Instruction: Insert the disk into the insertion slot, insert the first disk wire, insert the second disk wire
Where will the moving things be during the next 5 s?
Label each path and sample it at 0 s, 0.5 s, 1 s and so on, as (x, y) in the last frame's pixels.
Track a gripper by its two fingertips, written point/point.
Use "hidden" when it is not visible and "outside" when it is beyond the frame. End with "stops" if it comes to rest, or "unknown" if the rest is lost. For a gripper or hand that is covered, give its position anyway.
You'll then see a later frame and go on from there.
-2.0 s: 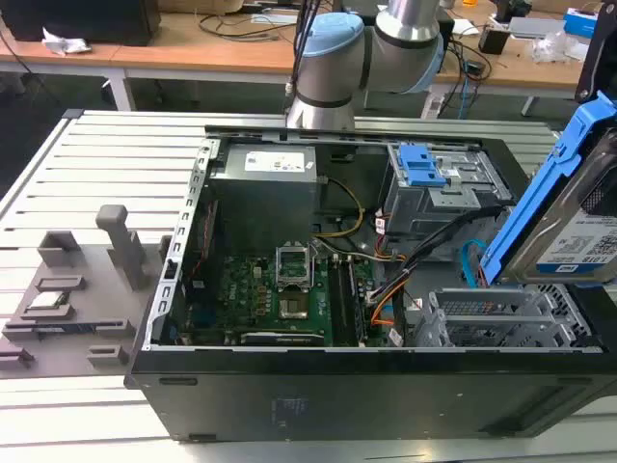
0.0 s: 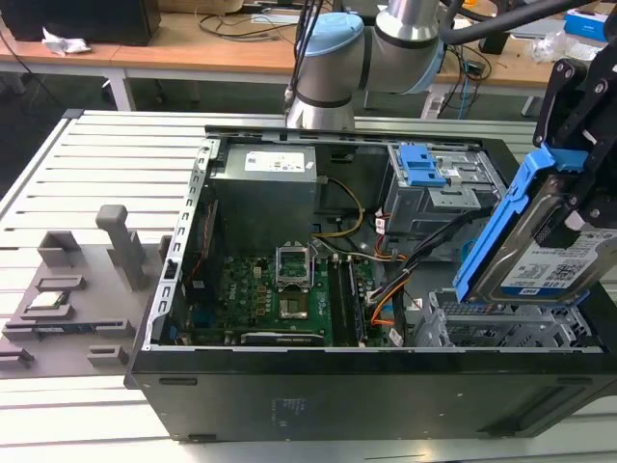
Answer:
hard disk in blue caddy: (562, 231) (553, 236) (547, 240) (543, 244) (540, 247) (537, 252) (533, 257) (528, 264) (523, 270) (519, 276) (511, 287)
black two-finger gripper: (550, 240)/(547, 225) (540, 246)/(536, 230) (533, 248)/(529, 232) (527, 252)/(523, 236) (524, 255)/(521, 239) (521, 258)/(518, 243) (518, 263)/(514, 248) (512, 270)/(508, 255) (507, 277)/(503, 261) (502, 283)/(498, 268) (500, 288)/(495, 269)

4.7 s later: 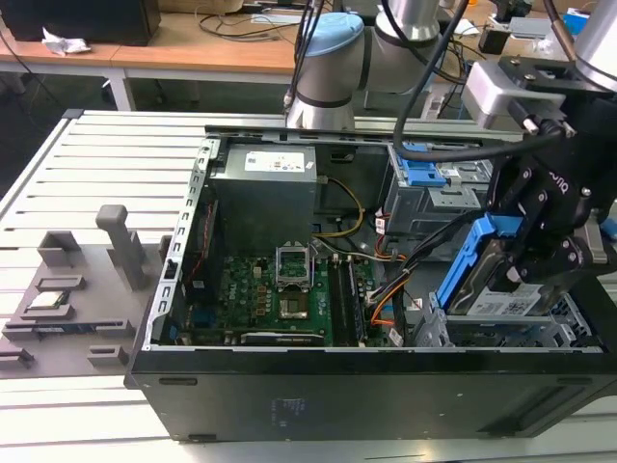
hard disk in blue caddy: (517, 279) (507, 292) (498, 304) (488, 315) (479, 326) (473, 333) stops
black two-finger gripper: (500, 287)/(496, 271) (500, 290)/(495, 268) (500, 290)/(493, 265) (498, 285)/(493, 264) (496, 281)/(493, 262) (497, 279)/(494, 260) (532, 271)/(528, 252) (521, 261)/(517, 243) (514, 256)/(510, 239) stops

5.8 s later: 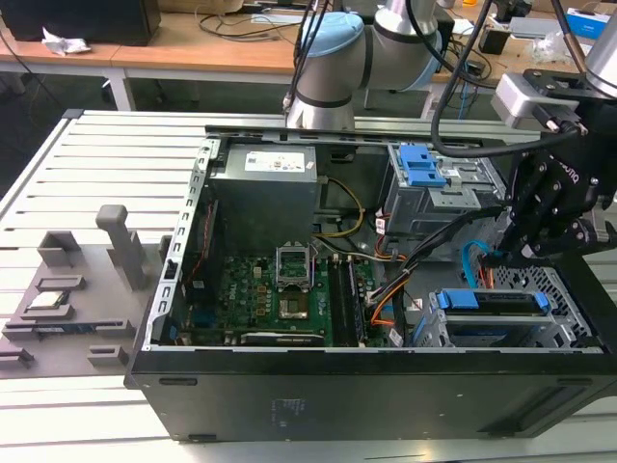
red and orange power cable with black plug: (492, 266) (492, 266) (492, 266) (492, 266) (492, 266) (494, 270) (498, 277) stops
black two-finger gripper: (512, 264)/(508, 247) (511, 264)/(508, 249) (510, 263)/(508, 250) (510, 263)/(507, 252) (509, 262)/(507, 254) (512, 271)/(510, 263) (518, 287)/(516, 278) (519, 292)/(517, 284) stops

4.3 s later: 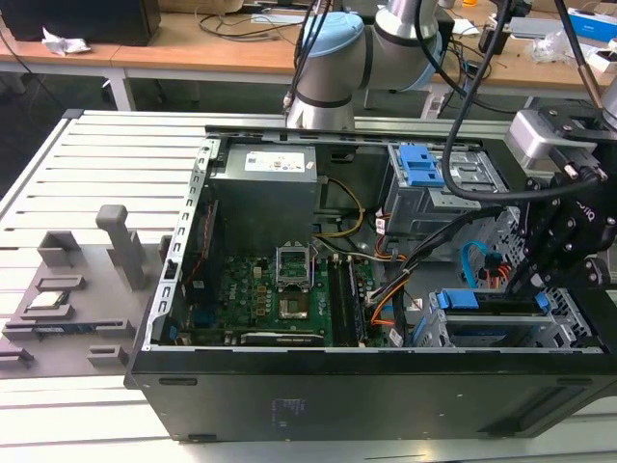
black two-finger gripper: (520, 295)/(518, 287) (519, 296)/(517, 287) (518, 297)/(516, 288) (518, 298)/(516, 289) (517, 300)/(514, 289) (522, 294)/(519, 280) (530, 284)/(526, 265) (535, 275)/(532, 257) (541, 266)/(537, 249) (542, 259)/(538, 243) (529, 262)/(525, 245)

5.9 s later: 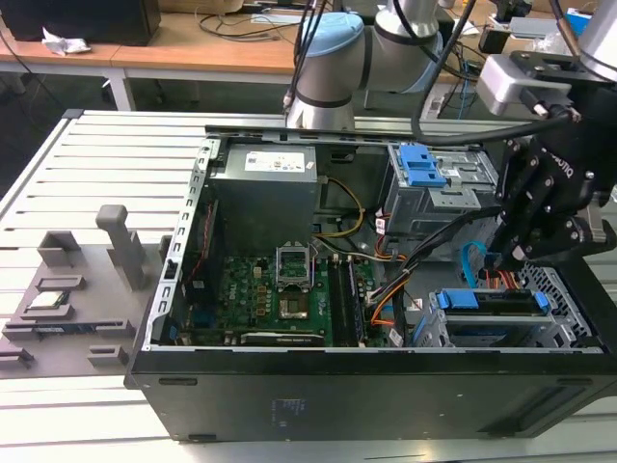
blue SATA data cable: (474, 260) (474, 260) (474, 260) (475, 261) (476, 265) (479, 268) stops
black two-finger gripper: (506, 267)/(502, 250) (497, 271)/(494, 253) (493, 271)/(490, 256) (492, 270)/(490, 261) (494, 277)/(492, 268) (496, 284)/(495, 275) (500, 291)/(498, 282) (499, 294)/(497, 285) (497, 295)/(495, 287) (496, 297)/(494, 288) (500, 295)/(497, 279)

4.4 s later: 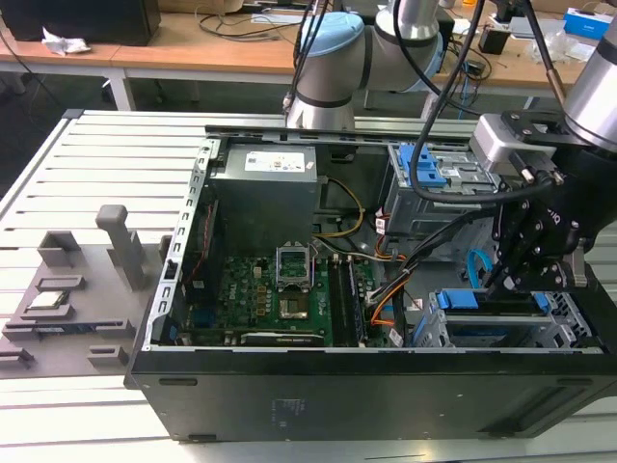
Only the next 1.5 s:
black two-finger gripper: (496, 296)/(495, 287) (498, 297)/(496, 283) (507, 283)/(504, 265) (518, 264)/(514, 247)

